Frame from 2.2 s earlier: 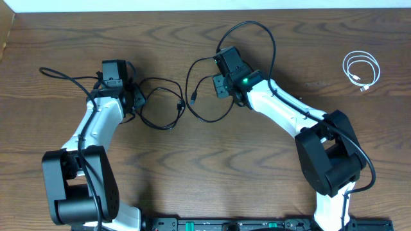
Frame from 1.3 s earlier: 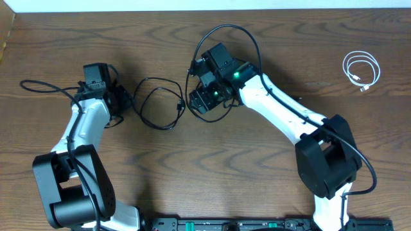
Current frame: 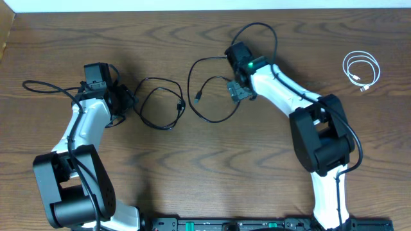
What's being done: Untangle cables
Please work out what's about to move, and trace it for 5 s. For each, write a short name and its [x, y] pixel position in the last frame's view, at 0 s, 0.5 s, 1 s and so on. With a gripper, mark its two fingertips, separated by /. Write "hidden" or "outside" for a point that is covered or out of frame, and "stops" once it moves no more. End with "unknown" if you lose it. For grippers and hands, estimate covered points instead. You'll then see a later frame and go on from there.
black USB cable: [218, 90] [222, 89] [229, 89] [229, 89] [230, 85] [235, 78] [248, 76] [268, 78] [267, 79] [258, 81] [258, 81]
robot's right gripper: [239, 93]/[265, 83] [242, 91]/[268, 85] [248, 90]/[257, 88] [241, 81]/[256, 78] [250, 84]/[250, 84] [248, 74]/[248, 74] [274, 57]/[274, 57] [309, 55]/[309, 55] [289, 55]/[289, 55] [268, 62]/[291, 58] [270, 68]/[290, 64]

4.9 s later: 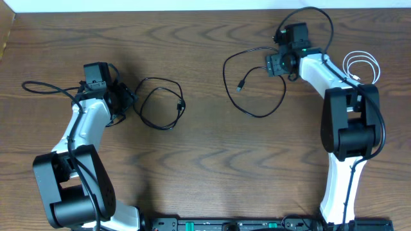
black USB cable: [258, 81] [255, 83] [254, 85] [254, 87] [254, 87] [253, 86] [252, 84] [251, 83] [251, 83] [251, 84] [249, 93]
robot's right gripper: [269, 65]/[291, 61] [264, 73]/[282, 71] [267, 78]/[289, 75] [272, 81]/[287, 75] [279, 82]/[286, 79] [279, 85]/[279, 85] [269, 71]/[269, 71] [265, 61]/[265, 61] [257, 72]/[273, 56] [265, 74]/[277, 64] [266, 82]/[266, 82]

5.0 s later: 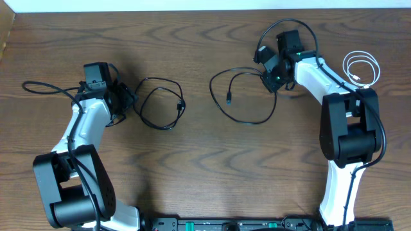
black USB cable: [249, 93] [256, 80] [274, 76] [309, 85] [334, 95] [340, 100] stops
robot's left gripper: [111, 112]/[129, 96] [111, 112]/[129, 96] [111, 112]/[129, 96] [111, 112]/[129, 96] [111, 112]/[129, 96] [111, 112]/[129, 96] [118, 106]/[123, 102] [127, 102]/[128, 102] stops
robot's right gripper: [266, 82]/[266, 82] [267, 86]/[267, 86] [282, 50]/[282, 50] [337, 71]/[337, 71] [375, 82]/[375, 82] [361, 76]/[388, 84] [330, 73]/[339, 76] [262, 81]/[266, 81] [216, 95]/[219, 94] [197, 86]/[202, 84] [160, 120]/[176, 108]

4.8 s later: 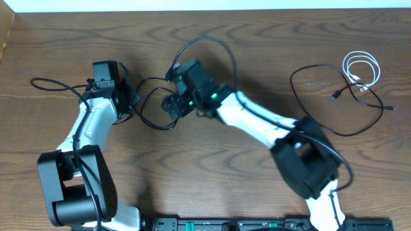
double-looped black cable: [160, 103] [161, 104] [178, 104] [194, 105] stops
robot's right gripper: [163, 106]/[180, 95] [162, 119]/[177, 109] [179, 113]/[195, 103] [202, 117]/[220, 106] [191, 113]/[217, 99] [167, 129]/[189, 115] [166, 131]/[181, 120] [172, 133]/[182, 124] [174, 131]/[184, 123] [172, 134]/[182, 126] [178, 138]/[188, 128]

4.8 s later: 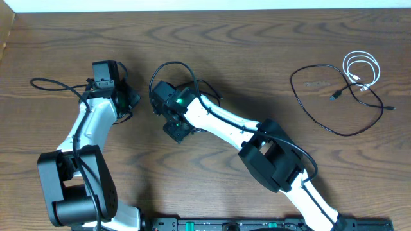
double-looped black cable: [196, 106] [196, 106] [196, 106] [196, 107] [196, 107] [198, 109] [200, 113] [204, 110] [203, 111] [203, 111] [207, 107]
robot's right gripper: [174, 137]/[184, 127] [187, 136]/[197, 124] [196, 139]/[204, 129] [191, 135]/[198, 128] [175, 132]/[184, 123] [176, 129]/[179, 126] [179, 121]/[179, 121] [185, 113]/[185, 113] [192, 121]/[198, 117] [198, 126]/[214, 129] [218, 133]/[219, 134]

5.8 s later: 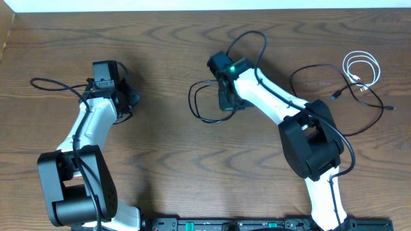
double-looped black cable: [213, 101] [213, 101] [214, 101] [214, 101] [214, 99] [214, 90] [217, 73] [243, 60] [287, 52] [316, 59] [322, 65]
robot's right gripper: [236, 106]/[236, 106] [229, 98]/[242, 95] [234, 91]/[240, 89] [228, 94]/[237, 91] [232, 93]/[232, 93] [232, 84]/[232, 84] [237, 61]/[237, 61] [269, 41]/[269, 41] [321, 50]/[321, 50] [355, 60]/[355, 60] [355, 77]/[355, 77]

